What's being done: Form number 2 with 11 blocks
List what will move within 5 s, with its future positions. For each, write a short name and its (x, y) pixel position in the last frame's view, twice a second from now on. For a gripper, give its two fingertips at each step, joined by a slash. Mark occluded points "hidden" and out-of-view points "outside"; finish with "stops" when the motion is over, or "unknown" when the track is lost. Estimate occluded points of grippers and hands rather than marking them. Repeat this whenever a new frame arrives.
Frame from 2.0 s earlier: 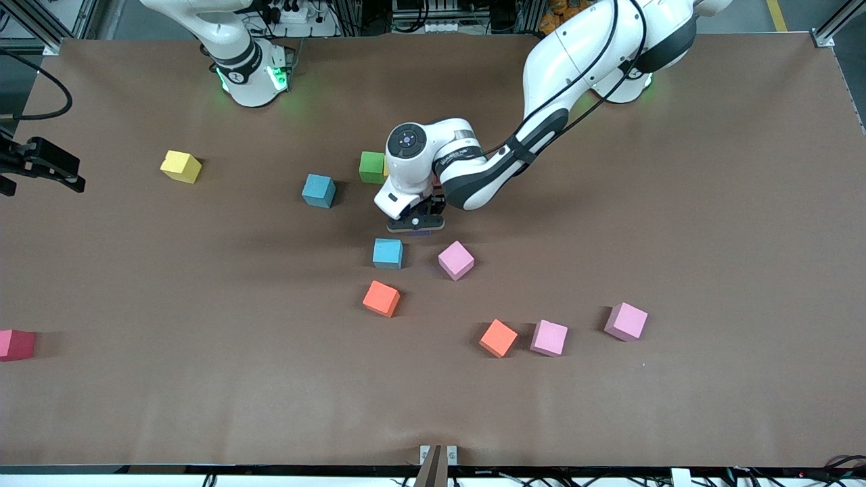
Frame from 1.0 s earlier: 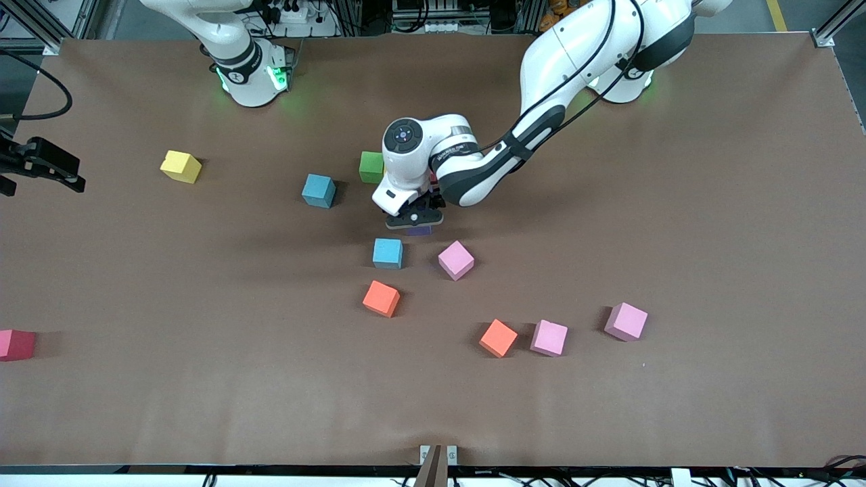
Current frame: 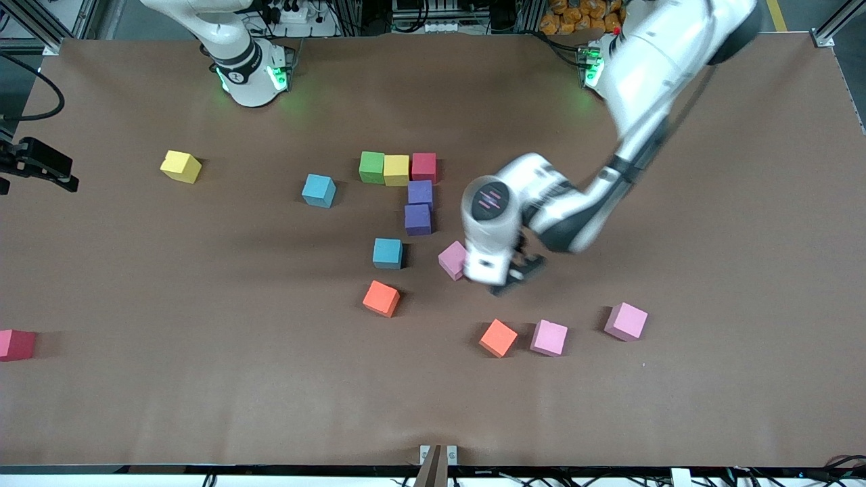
pink block: (456, 260) (456, 260) (456, 260) (456, 260) (456, 260) (456, 260) (459, 262) (464, 245) (430, 224) (395, 211) (385, 210)
robot's left gripper: (475, 273)/(507, 253) (505, 290)/(532, 263) (456, 272)/(483, 248) (442, 269)/(469, 246) (442, 269)/(468, 246) (443, 263)/(460, 248) (446, 267)/(460, 250) (451, 253)/(459, 232) (416, 231)/(423, 209) (377, 215)/(385, 195) (367, 213)/(372, 192)

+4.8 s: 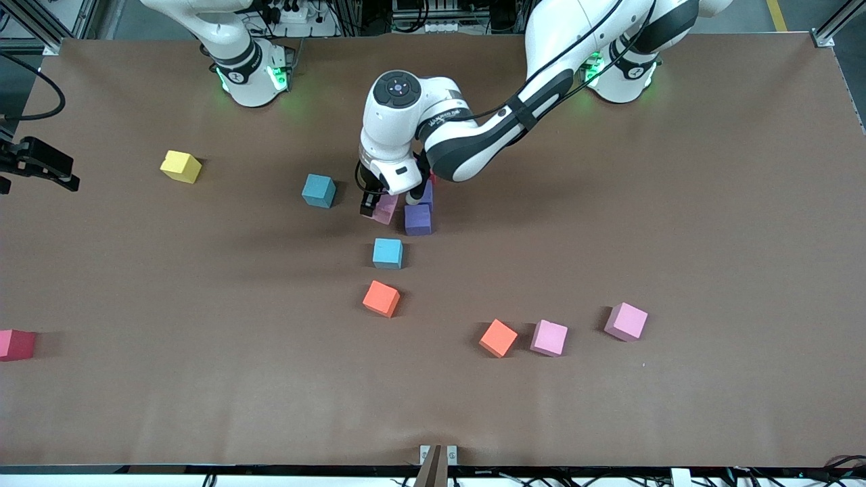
robot's left gripper: (367, 212)/(374, 191) (373, 223)/(376, 202) (373, 225)/(375, 205) (373, 226)/(375, 207) (378, 230)/(380, 211) (380, 230)/(381, 210) (381, 229)/(382, 209) (383, 227)/(383, 208) stops

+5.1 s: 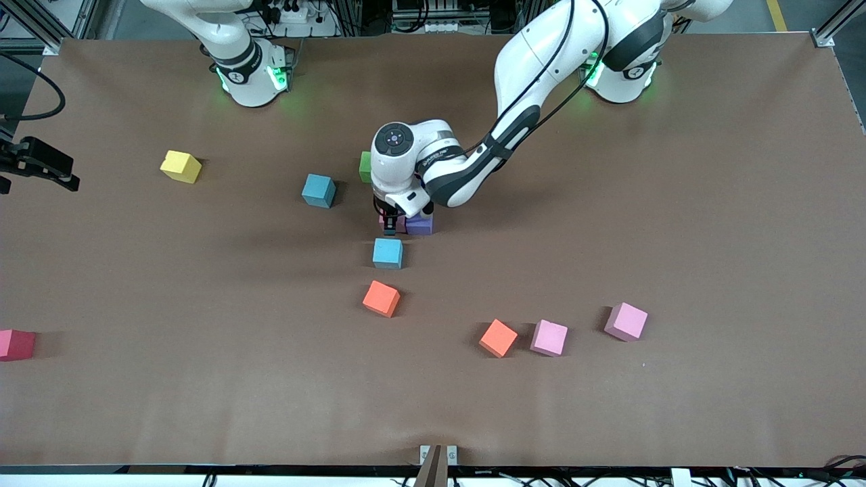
robot's left gripper: (388, 230)/(389, 207) (386, 230)/(386, 206) (384, 226)/(384, 201) (406, 238)/(405, 212) (502, 299)/(497, 268) (629, 347)/(619, 312) (690, 332)/(688, 295) (677, 292)/(689, 258) (705, 233)/(736, 210) (740, 178)/(783, 168) (750, 167)/(797, 161)
robot's right gripper: (11, 188)/(75, 185) (12, 188)/(75, 185) (18, 186)/(82, 183) (68, 185)/(129, 177) (164, 181)/(215, 173) (220, 186)/(265, 182) (261, 185)/(300, 182) (285, 181)/(318, 162) (288, 199)/(305, 167) (312, 201)/(319, 168) (312, 198)/(318, 166)

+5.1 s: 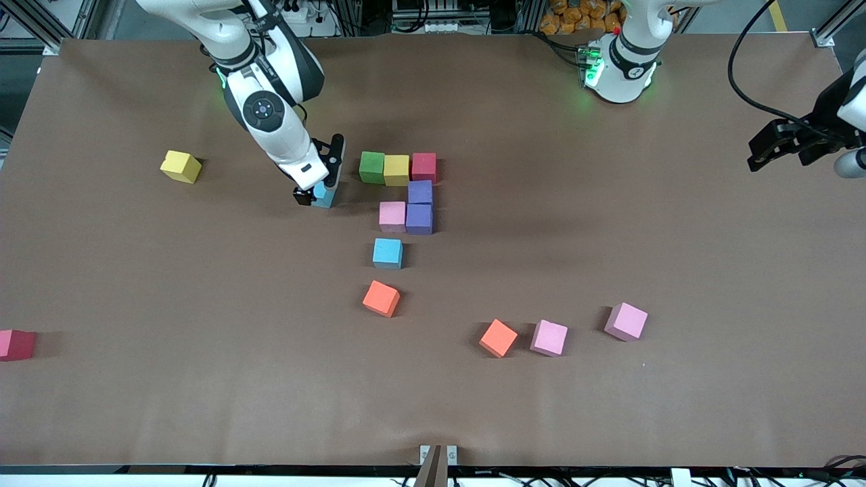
light blue block: (318, 191) (318, 191) (318, 191) (318, 191) (318, 191) (319, 190) (319, 193) (326, 210) (335, 224) (352, 222) (367, 218)
robot's left gripper: (751, 167)/(799, 161) (755, 167)/(802, 161) (755, 168)/(802, 162) (744, 181)/(790, 174) (738, 184)/(782, 178) stops
robot's right gripper: (311, 198)/(318, 166) (312, 201)/(318, 169) (314, 202)/(320, 170) (315, 202)/(322, 171) (316, 201)/(322, 170) (318, 199)/(323, 174) (318, 201)/(321, 181) (323, 218)/(325, 198) (332, 233)/(335, 212) (350, 231)/(353, 211) (367, 228)/(369, 208)

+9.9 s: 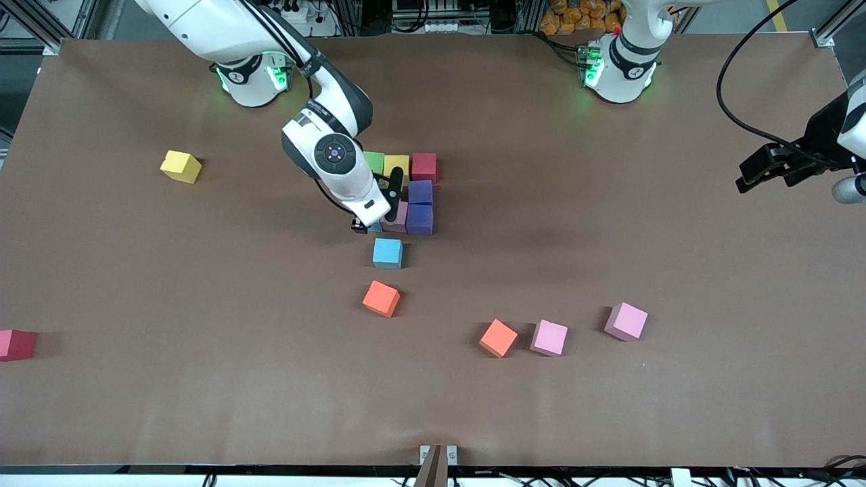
light blue block: (387, 253) (387, 253) (387, 253) (387, 253) (387, 253) (387, 253) (387, 253) (386, 255) (376, 263) (369, 264) (365, 260)
robot's right gripper: (366, 225)/(370, 197) (363, 229)/(368, 200) (354, 239)/(371, 212) (345, 236)/(378, 225) (355, 244)/(393, 241) (362, 252)/(398, 251) (366, 253)/(401, 252) (374, 258)/(397, 257) (366, 269)/(386, 268) (357, 272)/(376, 271) (353, 263)/(372, 262)

